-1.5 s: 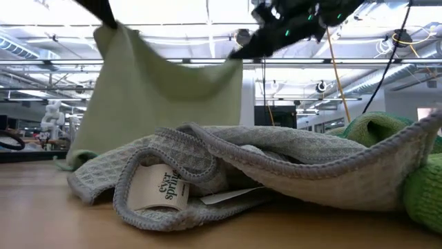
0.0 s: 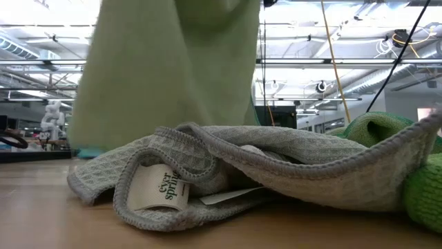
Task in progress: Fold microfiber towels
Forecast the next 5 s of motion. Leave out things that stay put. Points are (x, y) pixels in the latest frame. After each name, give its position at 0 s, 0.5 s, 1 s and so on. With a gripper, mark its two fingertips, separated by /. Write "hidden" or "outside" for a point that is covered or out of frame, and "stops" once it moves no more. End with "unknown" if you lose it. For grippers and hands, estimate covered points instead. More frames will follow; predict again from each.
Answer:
light green microfiber towel: (171, 73) (160, 88) (166, 112) (174, 114) (175, 125) (180, 120) (190, 91) (231, 34) (222, 71) (193, 119) (192, 126)
robot's left gripper: outside outside (122, 27)/(122, 26) outside (128, 59)/(128, 59) (180, 67)/(180, 67) outside outside (150, 16)/(150, 16) outside (151, 70)/(151, 70)
robot's right gripper: outside (231, 29)/(231, 29) (229, 51)/(229, 51) (247, 5)/(247, 5) (239, 73)/(239, 73) (237, 70)/(237, 70) (241, 2)/(241, 2) outside (243, 39)/(243, 39) (235, 77)/(235, 77) (238, 90)/(238, 90)

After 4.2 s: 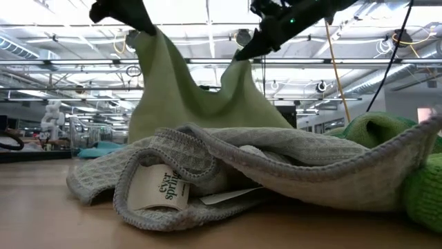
light green microfiber towel: (200, 116) (188, 121) (194, 129) (194, 131) (189, 128) (182, 125) (179, 133) (178, 136) (179, 139) (181, 142) (182, 143)
robot's left gripper: (155, 35)/(155, 35) (166, 36)/(166, 36) (157, 75)/(157, 75) (156, 73)/(156, 73) (140, 75)/(140, 75) (132, 61)/(133, 61) (126, 82)/(126, 82) (126, 76)/(127, 76) (123, 103)/(123, 103) (115, 123)/(115, 123) (107, 122)/(106, 122)
robot's right gripper: (237, 58)/(237, 58) (234, 87)/(234, 87) (240, 90)/(240, 90) (230, 70)/(229, 70) (224, 56)/(224, 56) (214, 39)/(214, 39) (230, 81)/(230, 81) (243, 92)/(243, 92) (255, 97)/(255, 97) stops

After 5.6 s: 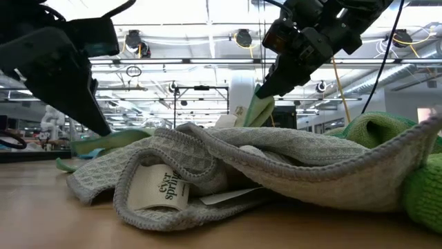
light green microfiber towel: (183, 144) (183, 144) (184, 143) (187, 138) (191, 137) (194, 136) (197, 136) (197, 136) (199, 135) (202, 135) (203, 136)
robot's left gripper: (108, 134)/(106, 134) (144, 98)/(145, 98) (157, 98)/(160, 97) (211, 73)/(223, 69) (226, 67)/(237, 62) (224, 80)/(225, 80) (225, 76)/(226, 76) (228, 73)/(228, 73) (223, 76)/(223, 76) (214, 74)/(215, 74) (220, 78)/(221, 78)
robot's right gripper: (258, 96)/(258, 96) (256, 99)/(256, 99) (254, 92)/(254, 92) (235, 53)/(235, 53) (234, 44)/(234, 44) (257, 78)/(254, 82) (252, 112)/(246, 115) (244, 124)/(240, 126) (257, 108)/(257, 108) (256, 112)/(256, 112) (259, 107)/(260, 107)

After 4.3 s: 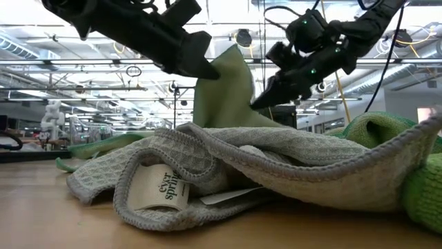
light green microfiber towel: (202, 135) (202, 136) (203, 137) (204, 139) (205, 142) (206, 145) (207, 147) (207, 148) (207, 147) (208, 145) (216, 144)
robot's left gripper: (219, 76)/(220, 76) (219, 75)/(219, 75) (224, 80)/(225, 80) (228, 81)/(229, 81) (231, 110)/(233, 110) (241, 121)/(246, 119) (251, 101)/(259, 92) (245, 94)/(255, 87) (241, 103)/(251, 99) (242, 128)/(256, 132) (253, 132)/(254, 132)
robot's right gripper: (253, 108)/(253, 108) (252, 105)/(253, 105) (285, 106)/(284, 108) (288, 145)/(287, 146) (264, 107)/(264, 107) (283, 107)/(283, 109) (280, 133)/(281, 134) (279, 132)/(284, 133) (270, 130)/(272, 129) (265, 108)/(266, 108) (295, 118)/(294, 119)

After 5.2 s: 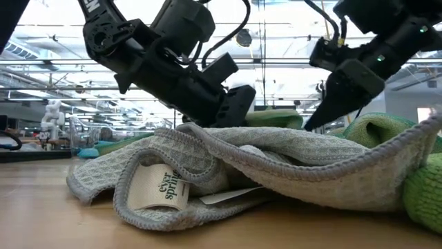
robot's left gripper: (252, 135)/(253, 135) (251, 136)/(252, 136) (253, 137)/(253, 137) (256, 138)/(257, 138) (255, 145)/(259, 145) (254, 145)/(260, 144) (259, 141)/(265, 141) (264, 113)/(273, 109) (278, 107)/(291, 106) (281, 122)/(283, 122) (296, 103)/(297, 103)
robot's right gripper: (307, 127)/(307, 128) (290, 136)/(294, 138) (291, 139)/(291, 139) (307, 111)/(307, 111) (328, 125)/(323, 120) (331, 133)/(323, 131) (310, 120)/(309, 119) (311, 115)/(309, 113) (313, 112)/(312, 111) (313, 111)/(312, 111) (309, 105)/(308, 104)

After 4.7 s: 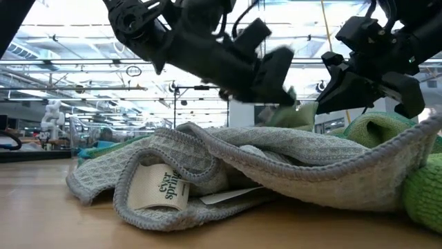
robot's left gripper: (294, 99)/(295, 99) (294, 106)/(294, 106) (304, 96)/(304, 96) (308, 93)/(308, 92) (307, 96)/(311, 94) (295, 83)/(306, 76) (279, 116)/(293, 114) (295, 106)/(296, 106) (282, 117)/(292, 117) (295, 118)/(296, 118) (307, 113)/(308, 114)
robot's right gripper: (313, 110)/(313, 110) (308, 98)/(306, 95) (310, 99)/(303, 87) (306, 97)/(300, 88) (305, 97)/(303, 94) (305, 96)/(304, 96) (306, 97)/(304, 96) (309, 101)/(303, 95) (310, 102)/(303, 95) stops

